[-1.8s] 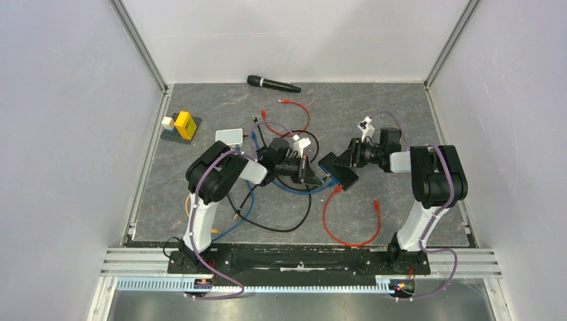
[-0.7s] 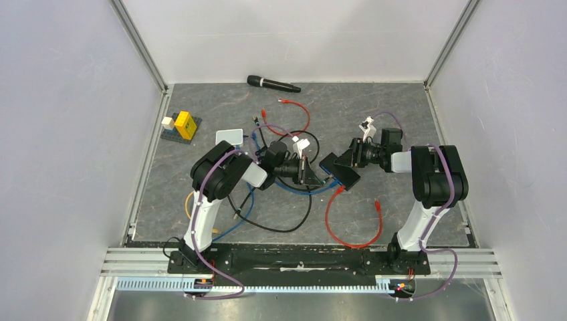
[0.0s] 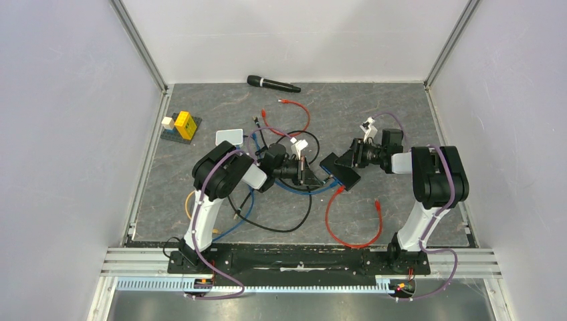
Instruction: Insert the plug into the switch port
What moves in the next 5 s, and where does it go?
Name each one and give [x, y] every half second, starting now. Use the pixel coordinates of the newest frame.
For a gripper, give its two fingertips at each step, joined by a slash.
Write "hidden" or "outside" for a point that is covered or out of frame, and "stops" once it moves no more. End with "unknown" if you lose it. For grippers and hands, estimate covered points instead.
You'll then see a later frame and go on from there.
red ethernet cable: [353, 219] [363, 220] [357, 219] [351, 219] [346, 218] [349, 212] [351, 209] [351, 209] [349, 209] stops
robot's left gripper: [322, 183]/[322, 183] [327, 185]/[327, 185] [327, 184]/[327, 184] [328, 184]/[328, 184] [325, 178]/[325, 178] [323, 175]/[323, 175] [322, 174]/[322, 174] [322, 172]/[322, 172] [322, 173]/[322, 173] [321, 157]/[326, 159] [301, 125]/[315, 130]
robot's right gripper: [336, 163]/[341, 162] [339, 164]/[343, 164] [342, 163]/[346, 165] [343, 164]/[347, 167] [339, 160]/[343, 162] [332, 157]/[337, 157] [330, 157]/[335, 156] [331, 156]/[336, 155] [331, 155]/[336, 156] [342, 147]/[350, 152] [360, 136]/[372, 138]

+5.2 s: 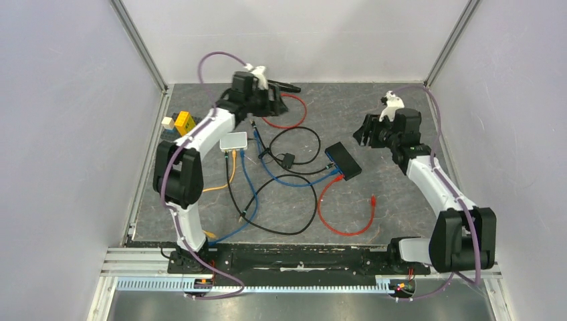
robot's left gripper: [272, 110]/[287, 110] [254, 111]/[264, 108] [255, 111]/[263, 108] [266, 112]/[267, 111] [264, 124]/[264, 124] [248, 114]/[264, 112] [221, 126]/[240, 122] [231, 140]/[245, 138] [242, 145]/[254, 142] [240, 141]/[251, 137] [264, 118]/[270, 115]
robot's right gripper: [355, 134]/[368, 134] [342, 147]/[355, 145] [340, 146]/[352, 145] [336, 147]/[348, 145] [330, 133]/[341, 129] [313, 108]/[324, 105] [307, 121]/[316, 124] [303, 117]/[304, 117] [312, 120]/[312, 120] [305, 101]/[315, 98] [317, 126]/[325, 125]

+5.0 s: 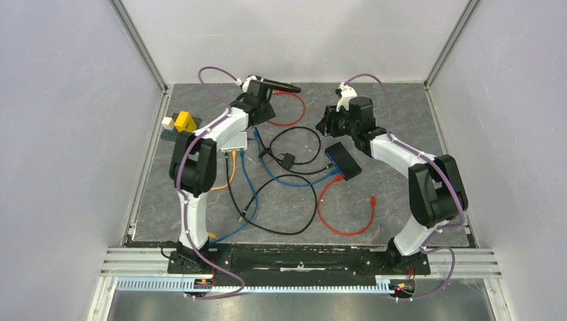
short red ethernet cable: [282, 108] [282, 108] [282, 108] [282, 108] [279, 110] [275, 113] [273, 116] [271, 119] [264, 124] stops
robot's left gripper: [266, 117]/[271, 114] [269, 127]/[274, 124] [269, 124]/[274, 121] [271, 122]/[273, 121] [257, 126]/[258, 125] [257, 127]/[260, 125] [258, 127]/[258, 127] [264, 116]/[264, 116] [253, 84]/[253, 84] [240, 119]/[247, 119] [238, 123]/[244, 123]
robot's right gripper: [317, 126]/[326, 125] [318, 127]/[326, 124] [317, 128]/[326, 126] [317, 129]/[325, 127] [318, 127]/[326, 125] [318, 129]/[326, 126] [318, 129]/[326, 126] [323, 126]/[332, 123] [333, 109]/[343, 104] [331, 120]/[340, 114] [333, 122]/[342, 115]

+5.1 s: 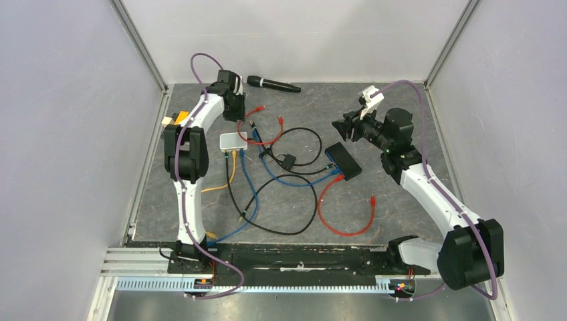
short red ethernet cable: [260, 127] [260, 125] [264, 123] [274, 135] [284, 154] [284, 155] [284, 160] [283, 164] [284, 166] [289, 168] [305, 173]
robot's left gripper: [237, 121]/[243, 120] [242, 127]/[242, 127] [246, 97]/[246, 97] [263, 123]/[263, 123] [274, 132]/[274, 132] [274, 132]/[274, 132] [281, 127]/[283, 135] [301, 133]/[301, 142] [303, 135]/[303, 139] [305, 136]/[305, 136] [315, 141]/[315, 141]
robot's right gripper: [333, 122]/[343, 115] [335, 120]/[345, 115] [333, 120]/[346, 109] [320, 130]/[330, 112] [312, 129]/[315, 119] [312, 129]/[313, 123] [312, 133]/[312, 131] [309, 138]/[310, 136] [308, 140]/[308, 138] [309, 139]/[312, 131] [340, 127]/[351, 120]

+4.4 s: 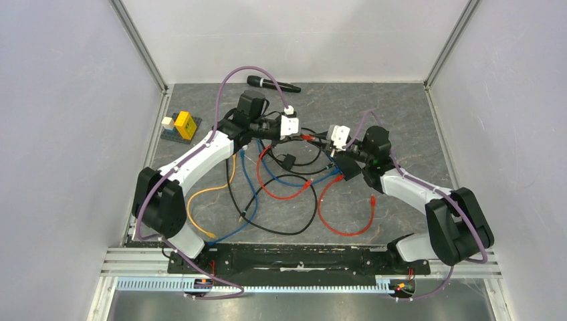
short red ethernet cable: [285, 167] [302, 171] [319, 181] [323, 184] [323, 184] [322, 185] [322, 186] [322, 187] [322, 189] [320, 192] [316, 193]
robot's left gripper: [303, 138]/[303, 138] [310, 138]/[310, 138] [319, 156]/[319, 156] [317, 162]/[317, 162] [318, 161]/[318, 161] [317, 160]/[317, 160] [317, 160]/[317, 160] [317, 163]/[317, 163] [316, 165]/[316, 165] [313, 167]/[313, 167] [309, 166]/[309, 166]
robot's right gripper: [308, 140]/[309, 135] [330, 128]/[340, 119] [348, 137]/[356, 134] [340, 147]/[346, 145] [337, 151]/[343, 149] [335, 149]/[340, 147] [335, 150]/[339, 148] [333, 152]/[336, 149] [332, 153]/[335, 150] [330, 156]/[332, 152] [328, 158]/[330, 153]

